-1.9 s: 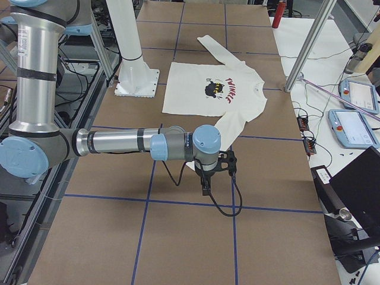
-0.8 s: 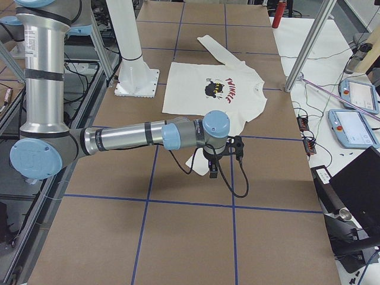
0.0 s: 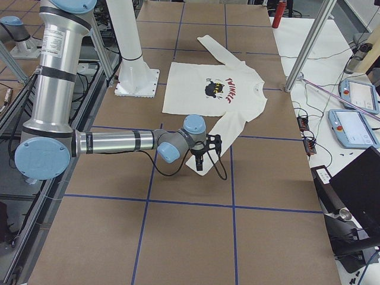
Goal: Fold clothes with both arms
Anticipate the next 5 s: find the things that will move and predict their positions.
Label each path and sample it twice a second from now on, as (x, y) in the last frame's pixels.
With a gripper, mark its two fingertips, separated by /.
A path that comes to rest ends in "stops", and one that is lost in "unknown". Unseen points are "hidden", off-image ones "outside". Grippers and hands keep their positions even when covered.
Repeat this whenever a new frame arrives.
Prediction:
cream long-sleeve printed shirt: (217, 94) (217, 94) (217, 94) (217, 94) (217, 94) (217, 94) (217, 93) (217, 92) (217, 90) (216, 87) (215, 86)
robot's right gripper: (200, 152)/(201, 169) (197, 159)/(197, 175) (194, 160)/(195, 175) (194, 161)/(194, 176) (195, 164)/(195, 172) (195, 166)/(195, 167) (199, 159)/(199, 159) (218, 129)/(218, 129) (239, 90)/(239, 91) (251, 57)/(251, 58) (238, 56)/(238, 56)

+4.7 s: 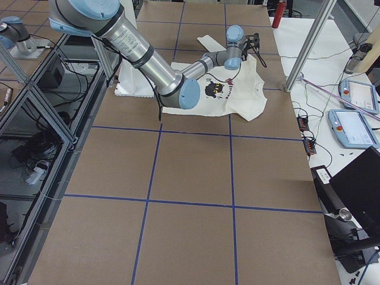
robot's left gripper: outside/(218, 2) outside/(218, 2) outside/(218, 2) outside/(219, 3) (219, 6)/(219, 11) (211, 16)/(213, 20) (201, 30)/(206, 34) (199, 33)/(202, 38) stops
robot's right gripper: (246, 55)/(246, 55) (237, 56)/(237, 57) (238, 46)/(238, 51) (236, 42)/(237, 54) (236, 55)/(236, 67) (236, 71)/(236, 83) (232, 96)/(235, 108) (227, 111)/(231, 125) stops

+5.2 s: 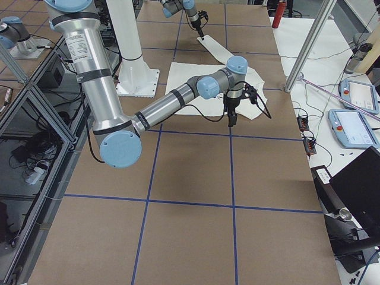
robot's left gripper: (200, 34)/(203, 40) (201, 35)/(203, 40) (201, 36)/(204, 40) (202, 37)/(204, 40) (204, 38)/(204, 38) (208, 35)/(208, 35) (220, 34)/(220, 34) (234, 37)/(234, 37) (249, 43)/(249, 43) (249, 44)/(249, 44) (243, 50)/(244, 50)
robot's right gripper: (227, 112)/(230, 126) (227, 112)/(230, 126) (226, 112)/(230, 126) (226, 112)/(230, 126) (227, 112)/(230, 126) (224, 114)/(227, 128) (215, 121)/(217, 135) (210, 127)/(212, 142) stops

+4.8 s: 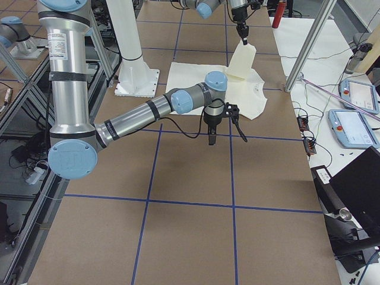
robot's left gripper: (245, 45)/(246, 45) (242, 68)/(242, 68) (231, 95)/(233, 96) (230, 90)/(235, 94) (223, 75)/(225, 80) (211, 46)/(210, 51) (208, 38)/(206, 43) stops
robot's right gripper: (210, 129)/(211, 144) (211, 129)/(212, 144) (212, 128)/(212, 143) (214, 123)/(215, 138) (209, 111)/(207, 125) (187, 103)/(183, 115) (170, 102)/(166, 113) (168, 106)/(164, 117) (167, 109)/(164, 116) (164, 112)/(163, 113) (164, 108)/(164, 108)

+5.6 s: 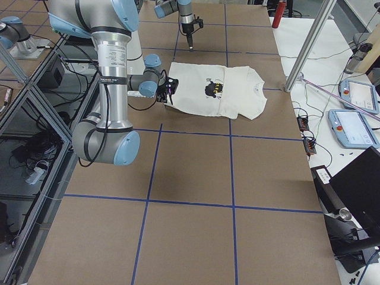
cream long-sleeve printed shirt: (216, 90) (216, 90) (216, 90) (216, 90) (216, 90) (215, 90) (215, 90) (215, 90) (211, 87) (206, 85) (206, 86)
robot's left gripper: (189, 49)/(190, 53) (174, 57)/(176, 63) (172, 58)/(174, 64) (173, 60)/(175, 66) (173, 61)/(175, 66) (174, 62)/(175, 66) (174, 64)/(175, 65) (175, 64)/(175, 65) (172, 60)/(172, 61) (164, 49)/(164, 49) (159, 47)/(159, 47)
robot's right gripper: (166, 102)/(166, 102) (167, 101)/(167, 102) (168, 101)/(167, 101) (168, 101)/(168, 101) (169, 101)/(169, 101) (169, 101)/(169, 101) (169, 101)/(169, 101) (169, 101)/(169, 101) (167, 99)/(167, 99) (153, 89)/(153, 89) (148, 86)/(147, 87)

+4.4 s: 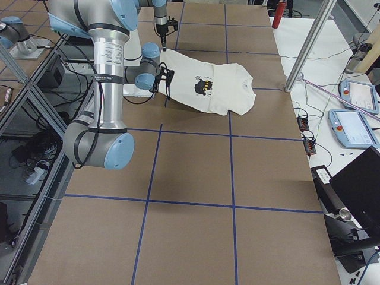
cream long-sleeve printed shirt: (207, 84) (206, 85) (205, 86) (206, 88) (211, 88) (214, 88) (218, 88) stops
robot's left gripper: (165, 51)/(165, 52) (159, 46)/(159, 47) (169, 46)/(169, 46) (184, 44)/(184, 44) (205, 46)/(205, 47) (224, 51)/(224, 51) (228, 52)/(229, 53) (230, 56)/(230, 57) (228, 54)/(231, 58) (225, 48)/(229, 53) (223, 45)/(226, 50)
robot's right gripper: (157, 91)/(157, 92) (146, 86)/(146, 86) (162, 87)/(161, 88) (183, 93)/(183, 94) (203, 93)/(203, 93) (222, 96)/(222, 97) (230, 99)/(230, 99) (230, 101)/(229, 101) (230, 99)/(228, 104) (214, 93)/(210, 105) (201, 102)/(197, 113)

